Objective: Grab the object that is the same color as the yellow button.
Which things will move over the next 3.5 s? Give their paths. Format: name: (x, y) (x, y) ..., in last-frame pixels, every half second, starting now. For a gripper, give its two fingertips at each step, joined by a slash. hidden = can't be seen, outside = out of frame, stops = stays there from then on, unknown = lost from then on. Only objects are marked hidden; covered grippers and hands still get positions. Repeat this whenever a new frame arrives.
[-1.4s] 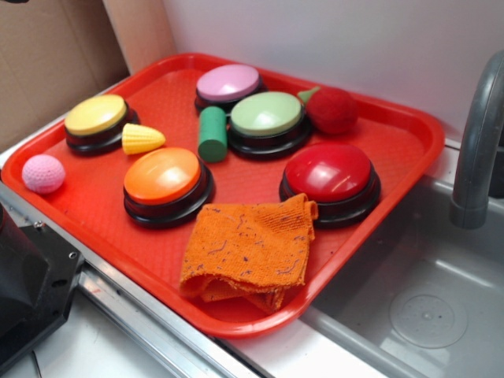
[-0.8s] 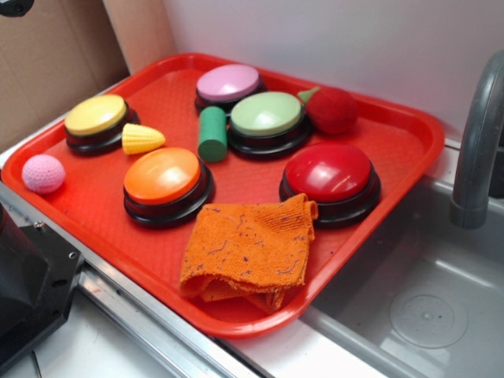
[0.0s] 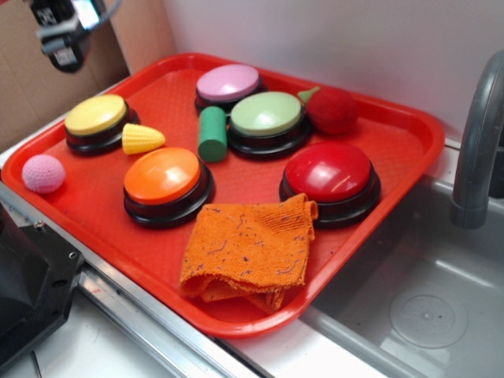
yellow toy corn: (143, 139) (143, 139) (144, 139) (145, 139) (147, 139) (149, 138) (144, 125) (131, 101)
black robot gripper: (72, 67)/(98, 22) (90, 99)/(119, 57) (108, 132)/(139, 92) (123, 157)/(156, 120) (128, 157)/(159, 122) (133, 157)/(161, 123) (131, 144)/(154, 113) (122, 119)/(136, 89)

